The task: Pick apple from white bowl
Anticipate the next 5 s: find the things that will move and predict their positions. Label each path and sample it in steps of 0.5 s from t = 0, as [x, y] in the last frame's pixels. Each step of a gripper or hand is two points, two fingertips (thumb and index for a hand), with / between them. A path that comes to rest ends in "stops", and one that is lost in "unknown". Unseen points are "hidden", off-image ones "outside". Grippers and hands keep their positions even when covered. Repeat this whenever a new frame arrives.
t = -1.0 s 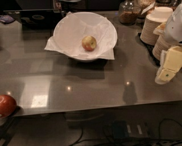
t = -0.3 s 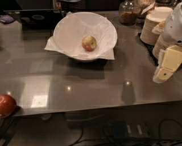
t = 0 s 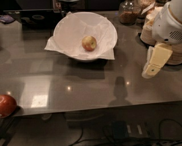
robot gripper: [145, 76]/[144, 27] [134, 68]/[132, 22] [127, 64]/[126, 20] [123, 61]/[123, 18] [119, 58]/[121, 16] [112, 52]/[114, 14] [105, 49]/[105, 14] [99, 49]/[98, 17] [97, 49]/[96, 20] [95, 49]/[95, 24] [94, 47]/[94, 27]
human hand on the left: outside outside outside outside outside outside outside outside [45, 6]/[41, 8] [42, 3]/[41, 5] [51, 6]/[50, 9]
human hand on the right: outside outside outside outside outside outside outside outside outside [57, 4]/[59, 6] [57, 8]/[59, 11]

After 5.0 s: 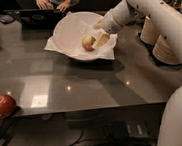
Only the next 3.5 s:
yellow-red apple: [89, 43] [89, 43] [89, 43] [89, 43] [89, 43] [89, 42] [90, 41] [90, 35]
robot gripper: [94, 47]/[94, 27] [92, 47]/[92, 30] [90, 47]/[90, 33] [88, 49]/[88, 34] [86, 50]/[86, 36] [87, 50]/[86, 36] [88, 48]/[87, 34] [90, 43]/[87, 28]

